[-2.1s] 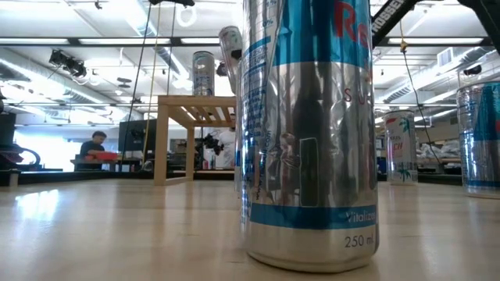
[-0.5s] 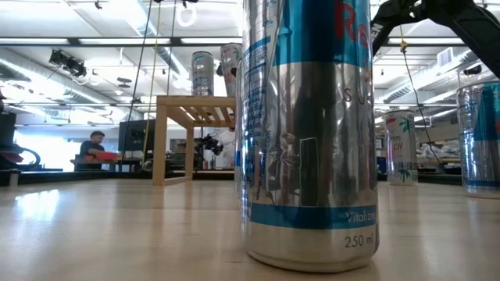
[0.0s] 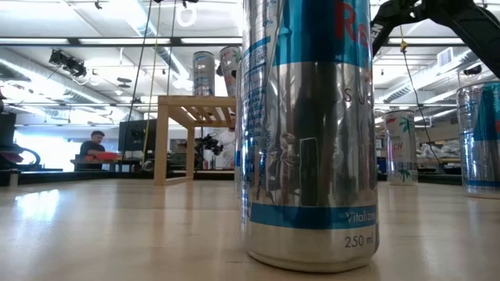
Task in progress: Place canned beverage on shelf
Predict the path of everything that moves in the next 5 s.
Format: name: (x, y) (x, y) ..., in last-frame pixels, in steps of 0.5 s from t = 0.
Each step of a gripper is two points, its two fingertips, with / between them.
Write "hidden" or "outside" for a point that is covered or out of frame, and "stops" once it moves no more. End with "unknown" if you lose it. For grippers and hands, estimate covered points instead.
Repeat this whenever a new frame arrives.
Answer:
silver and pink beverage can: (235, 76) (237, 77) (243, 77) stops
robot's right gripper: (235, 71)/(240, 78) (235, 70)/(242, 80) (236, 63)/(241, 75) (238, 57)/(242, 69) (246, 47)/(249, 61) (249, 42)/(248, 56) (249, 42)/(249, 57) (248, 45)/(247, 63) (246, 53)/(247, 64) (244, 49)/(244, 60) (242, 50)/(243, 60)

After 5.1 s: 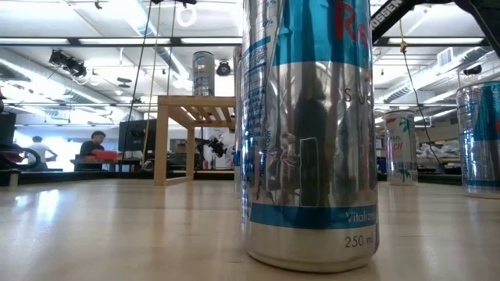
robot's right gripper: (242, 54)/(243, 64) (241, 54)/(243, 64) (238, 55)/(240, 64) (239, 54)/(240, 65) (240, 56)/(242, 67) (241, 51)/(242, 64) (247, 44)/(248, 59) (260, 29)/(255, 46) outside/(268, 13) outside outside

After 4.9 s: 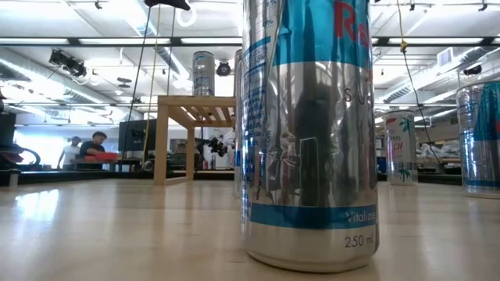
blue and silver Red Bull can: (486, 140) (486, 140) (486, 140) (486, 140) (486, 140) (486, 140) (486, 140) (471, 130) (428, 100) (384, 71) (355, 52)
robot's right gripper: outside outside outside/(352, 29) (410, 22)/(414, 49) (440, 40)/(438, 60) (472, 52)/(475, 63) (490, 85)/(498, 88) (482, 114)/(490, 113) (482, 114)/(485, 113) (409, 65)/(414, 72) (341, 26)/(350, 36)

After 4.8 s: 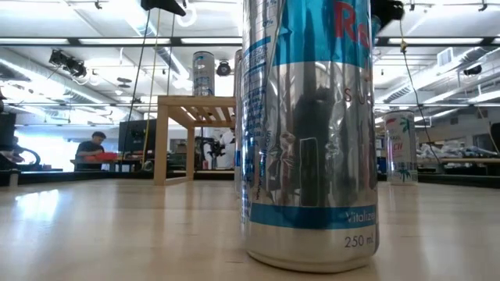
robot's right gripper: (355, 32)/(363, 43) (313, 33)/(322, 40) (289, 48)/(297, 54) (285, 61)/(293, 65) (285, 65)/(293, 68) (285, 66)/(294, 70) (280, 63)/(289, 69) (281, 64)/(290, 69) (281, 64)/(290, 70) (280, 67)/(290, 72) (278, 67)/(289, 73)

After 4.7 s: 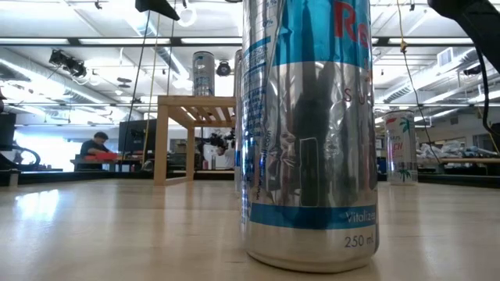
robot's right gripper: (280, 68)/(290, 73) (278, 67)/(289, 73) (275, 55)/(286, 62) (293, 36)/(303, 47) outside/(310, 18) outside outside outside outside outside outside/(446, 24)

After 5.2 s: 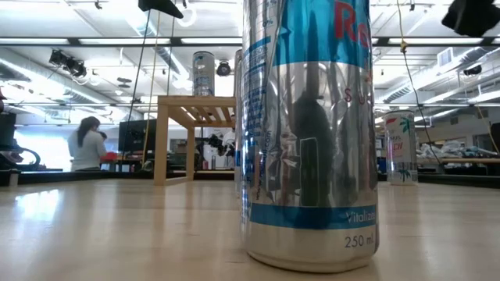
robot's right gripper: outside/(460, 37) outside outside outside outside outside outside outside outside outside outside

